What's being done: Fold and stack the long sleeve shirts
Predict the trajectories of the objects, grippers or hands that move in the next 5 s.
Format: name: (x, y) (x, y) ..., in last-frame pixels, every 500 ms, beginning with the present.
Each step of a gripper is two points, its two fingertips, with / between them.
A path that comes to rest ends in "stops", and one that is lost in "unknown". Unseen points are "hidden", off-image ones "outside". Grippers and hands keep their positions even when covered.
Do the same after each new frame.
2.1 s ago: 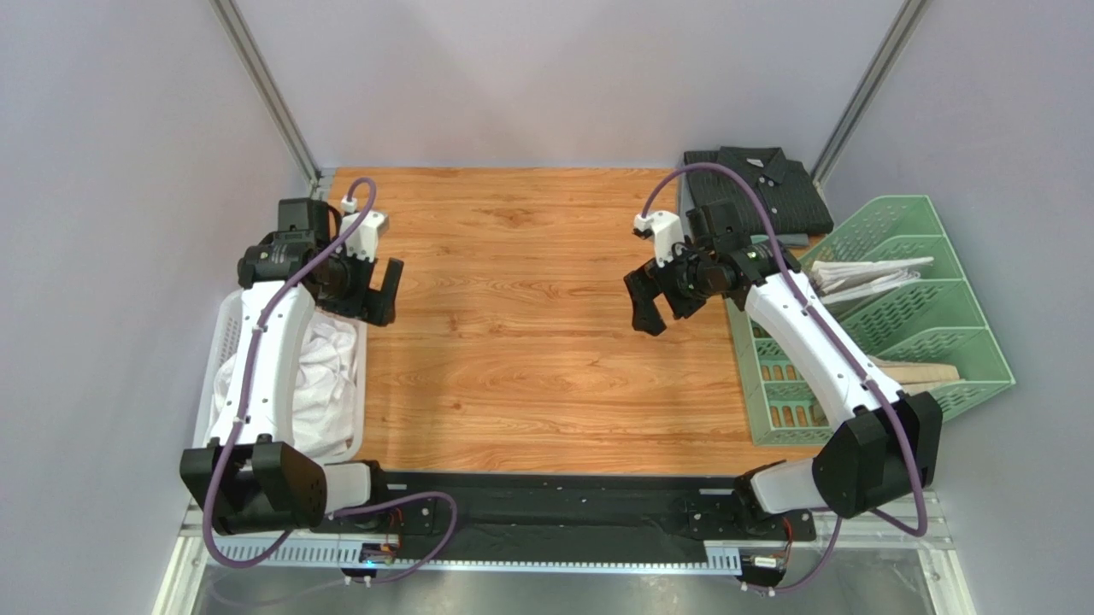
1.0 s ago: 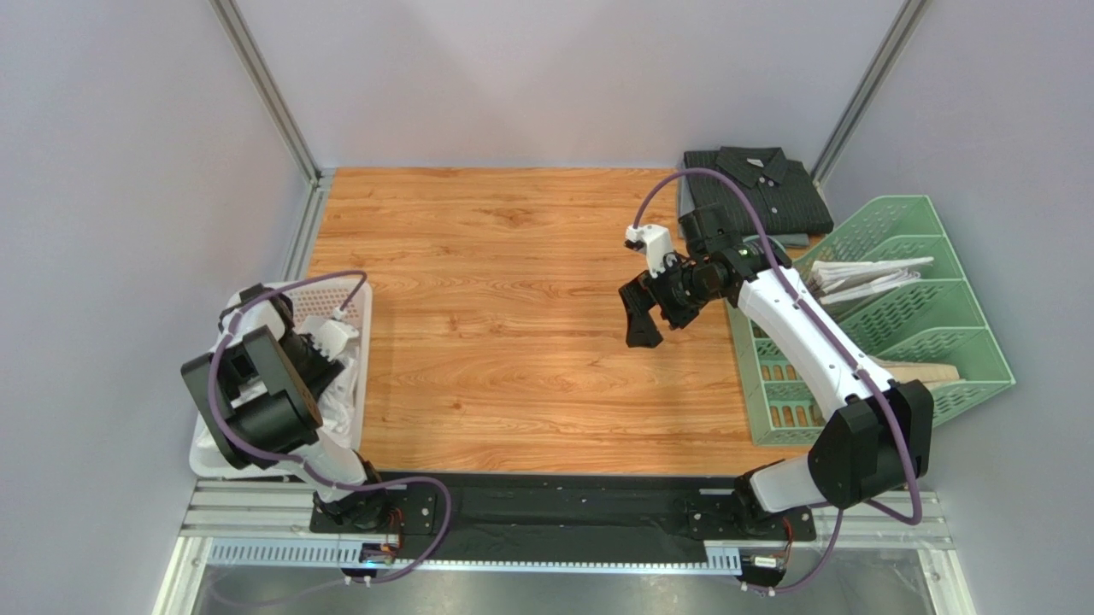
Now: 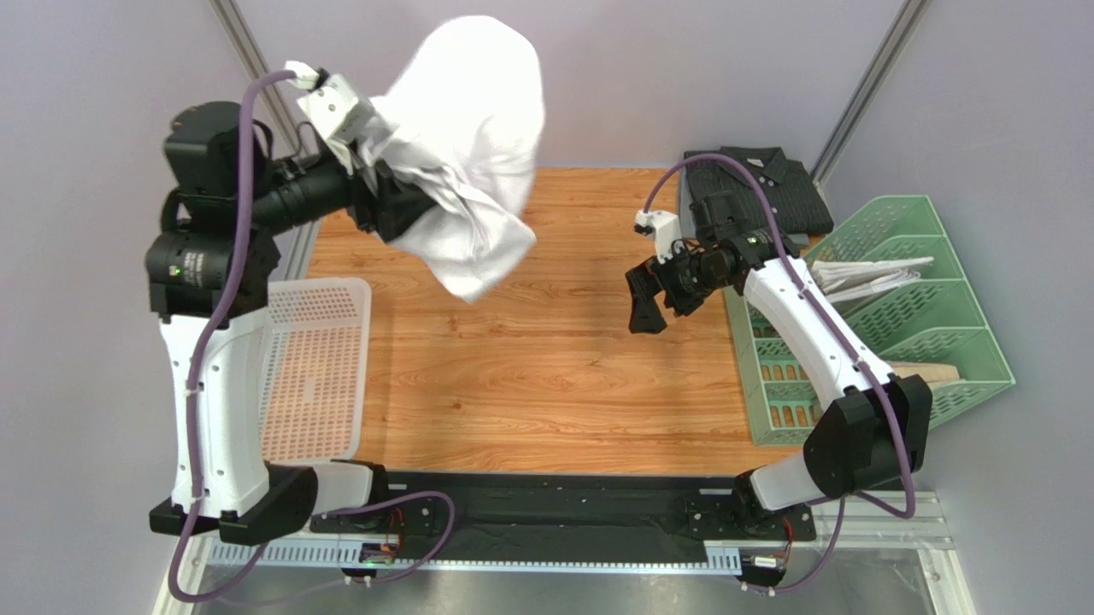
white long sleeve shirt: (458, 155) (549, 331) (549, 331) (553, 316) (548, 299) (561, 317) (583, 347) (580, 349) (558, 328) (541, 347) (535, 352)
robot's left gripper: (414, 152)/(445, 190) (420, 333)/(447, 356) (429, 332)/(456, 350) (471, 320)/(471, 320) (462, 227)/(462, 227) (537, 397)/(537, 397) (492, 353)/(499, 377) (487, 358)/(487, 359) (422, 247)/(422, 247) (404, 240)/(404, 240) (400, 221)/(425, 237)
robot's right gripper: (633, 329)/(664, 306) (635, 330)/(665, 310) (580, 379)/(592, 359) (612, 334)/(612, 334) (640, 235)/(640, 235) (651, 259)/(651, 259) (662, 283)/(662, 283) (665, 277)/(665, 277) (683, 323)/(683, 323) (673, 380)/(673, 380) (629, 395)/(642, 352)

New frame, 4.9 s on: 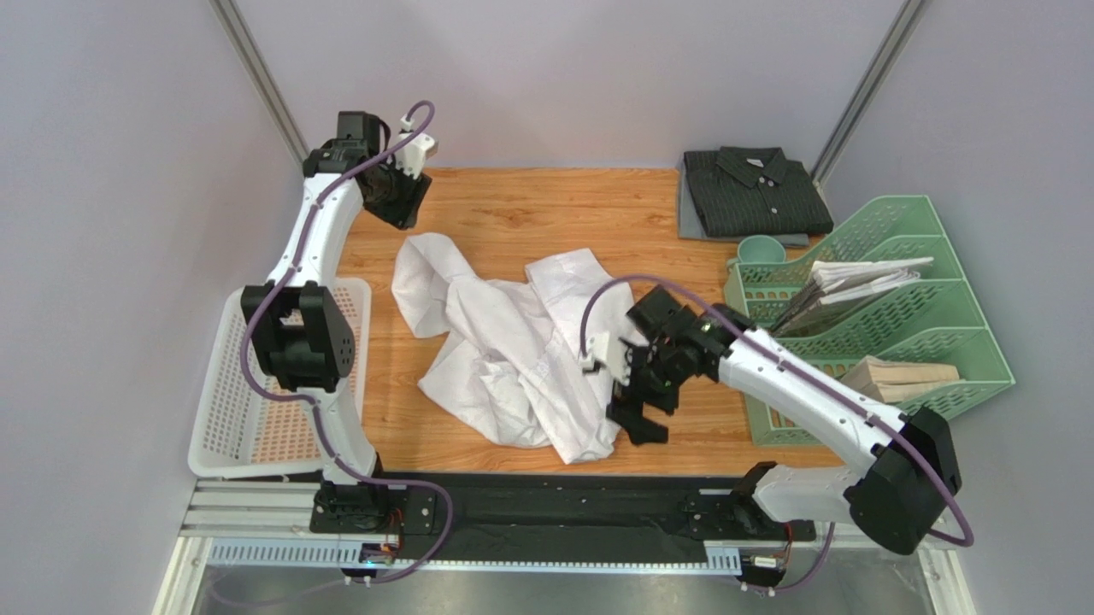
robot's left gripper: (396, 212)/(416, 224) (452, 294)/(469, 316) (454, 290)/(473, 308) (487, 234)/(507, 243) (536, 274)/(556, 277) (564, 261)/(564, 261) (556, 258)/(556, 258) (506, 312)/(517, 320) (526, 309)/(544, 312) (548, 305)/(561, 303) (542, 329)/(555, 330)
robot's right gripper: (635, 443)/(640, 396) (596, 303)/(618, 283) (605, 289)/(628, 282) (614, 311)/(614, 311) (617, 327)/(617, 327) (618, 331)/(618, 331) (622, 333)/(622, 333) (626, 388)/(626, 388) stops

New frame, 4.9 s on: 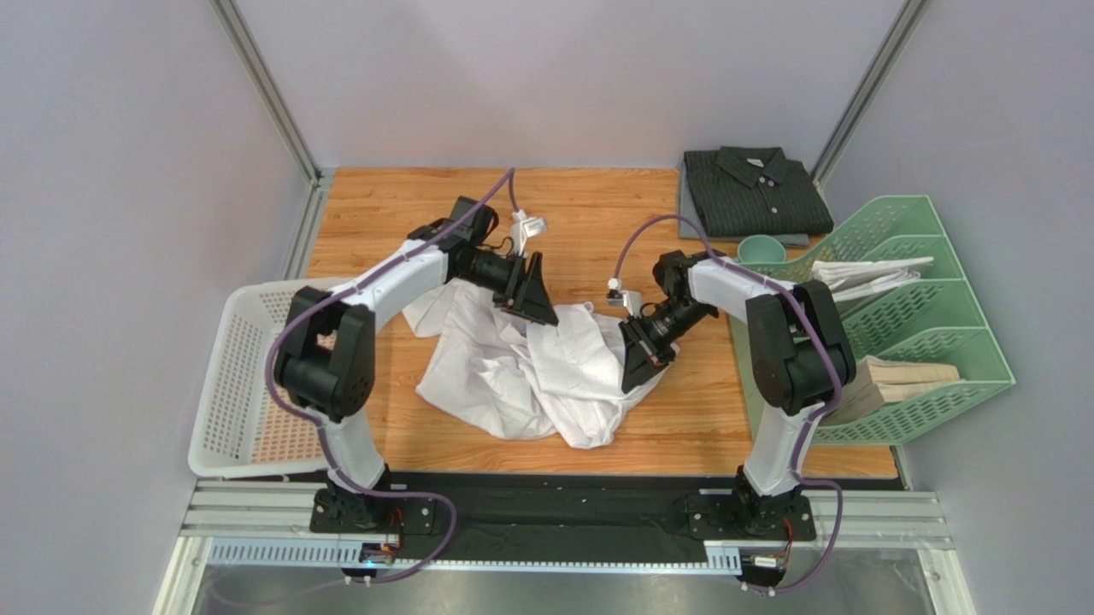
white long sleeve shirt: (525, 359) (528, 359) (529, 355) (532, 352) (532, 350) (532, 348) (532, 351) (552, 355) (567, 351) (572, 336) (580, 321)
robot's left gripper: (548, 322)/(560, 323) (525, 340)/(546, 341) (553, 315)/(559, 314) (574, 296)/(574, 296) (556, 277)/(556, 277) (548, 259)/(548, 259) (578, 261)/(578, 261) (544, 359)/(542, 382) (469, 349)/(473, 376) (468, 318)/(472, 328) (453, 265)/(464, 289)
robot's right gripper: (625, 391)/(625, 391) (624, 384)/(624, 384) (623, 375)/(623, 375) (627, 339)/(627, 339) (617, 330)/(630, 325) (611, 330)/(620, 328) (613, 325)/(613, 325) (649, 286)/(649, 286) (706, 276)/(706, 276) (745, 265)/(745, 265) (752, 276)/(752, 276)

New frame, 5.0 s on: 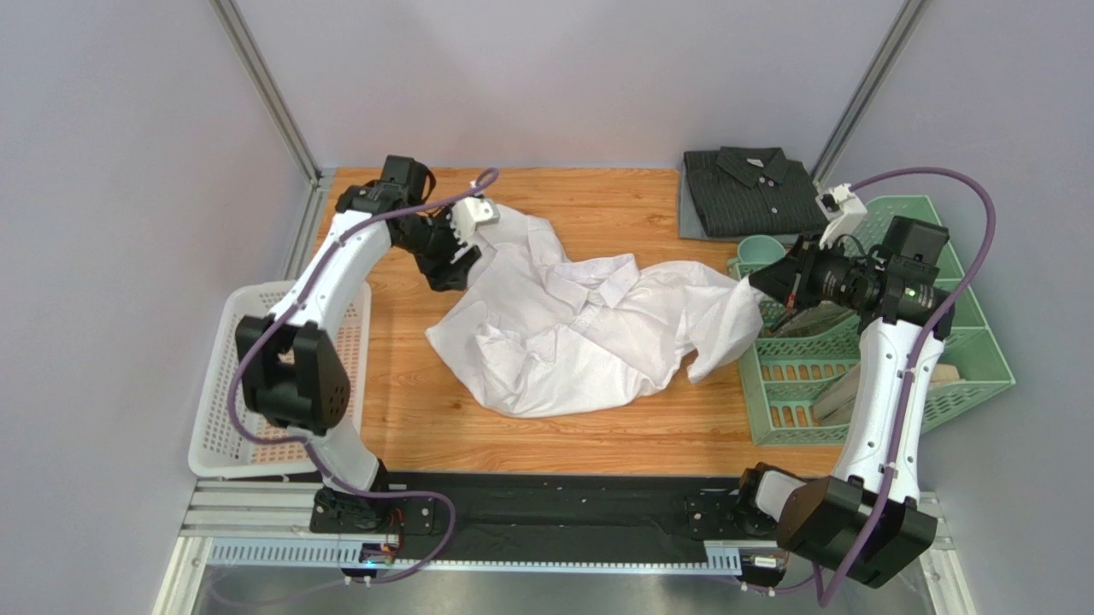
white long sleeve shirt: (581, 319) (581, 321) (551, 319) (550, 319) (550, 319) (550, 319) (550, 319) (550, 317) (561, 287) (603, 212) (697, 248)
robot's left gripper: (457, 262)/(469, 290) (478, 352)/(480, 358) (431, 301)/(445, 324) (503, 309)/(515, 334) (512, 317)/(523, 332) (517, 316)/(526, 329) (506, 314)/(514, 325) (501, 314)/(501, 314) (475, 248)/(475, 248) (412, 147)/(412, 147) (302, 173)/(302, 173)
robot's right gripper: (750, 279)/(750, 279) (743, 283)/(743, 283) (722, 302)/(722, 302) (721, 300)/(721, 300) (721, 297)/(721, 297) (721, 297)/(721, 297) (721, 297)/(721, 297) (721, 297)/(721, 297) (741, 237)/(741, 237) (824, 89)/(824, 89) outside

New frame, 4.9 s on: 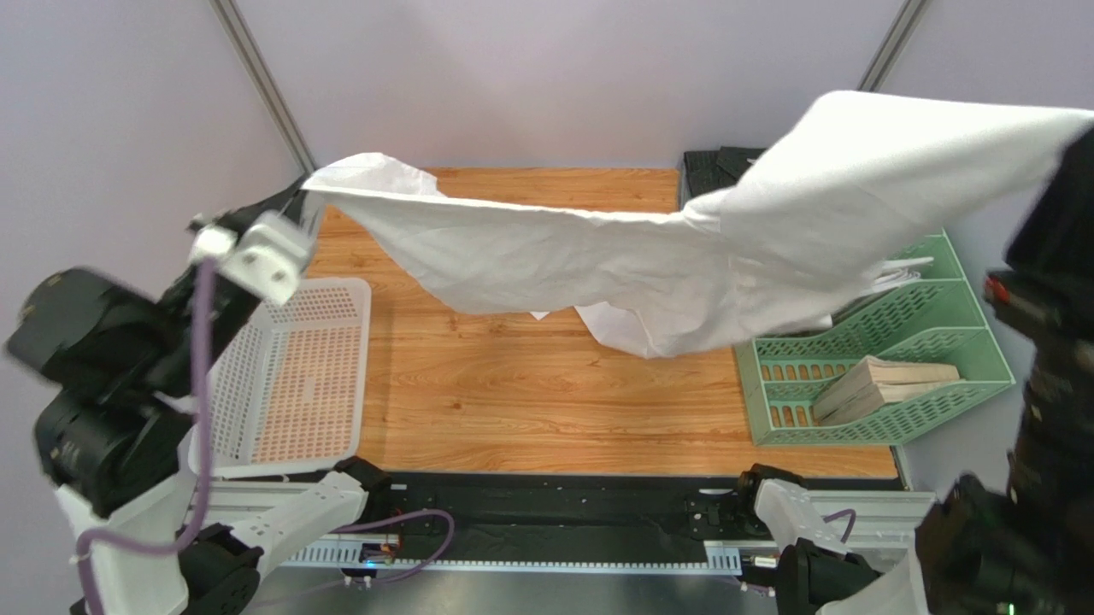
white long sleeve shirt: (701, 236) (667, 349) (581, 363) (529, 371) (533, 371) (533, 371) (536, 370) (570, 364) stops
robot's left gripper: (317, 170)/(317, 170) (248, 122)/(248, 122) (447, 187)/(454, 194) (409, 192)/(441, 219) (424, 276)/(452, 302) (426, 290)/(453, 314) (427, 292)/(453, 315) (438, 311)/(461, 331) (464, 375)/(478, 402) (396, 389)/(410, 422) (416, 322)/(433, 357)
robot's right gripper: outside outside (660, 106)/(664, 104) (642, 220)/(672, 195) (657, 358)/(657, 358) (661, 365)/(661, 365) (648, 372)/(648, 372) (709, 350)/(709, 350) (708, 340)/(708, 340) (716, 340)/(716, 340) (705, 338)/(708, 336)

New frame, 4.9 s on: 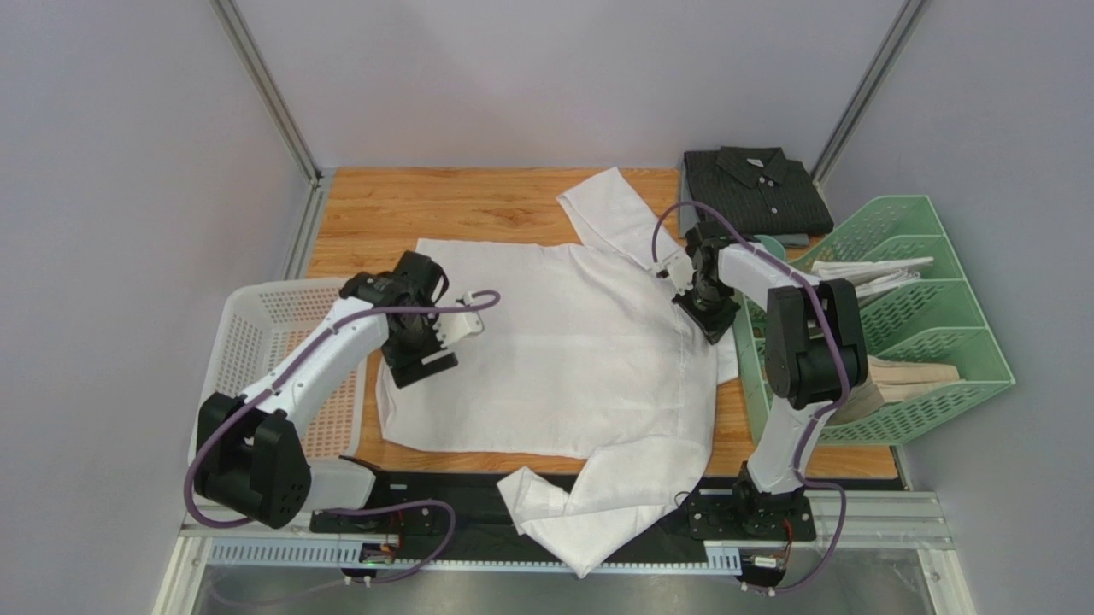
robot's left gripper: (395, 348)/(409, 384) (446, 330)/(463, 356) (431, 377)/(446, 399) (441, 302)/(463, 331) (442, 231)/(471, 257) (440, 243)/(469, 267) (437, 245)/(466, 268) (433, 226)/(456, 249) (437, 233)/(448, 253) (437, 236)/(442, 253) (430, 240)/(433, 255)
robot's right gripper: (711, 342)/(713, 341) (687, 317)/(690, 315) (667, 377)/(669, 375) (650, 257)/(665, 250) (653, 253)/(670, 250) (656, 258)/(664, 256) (661, 254)/(661, 254) (664, 181)/(664, 181) (669, 121)/(669, 121) (675, 96)/(675, 96) (672, 103)/(672, 103)

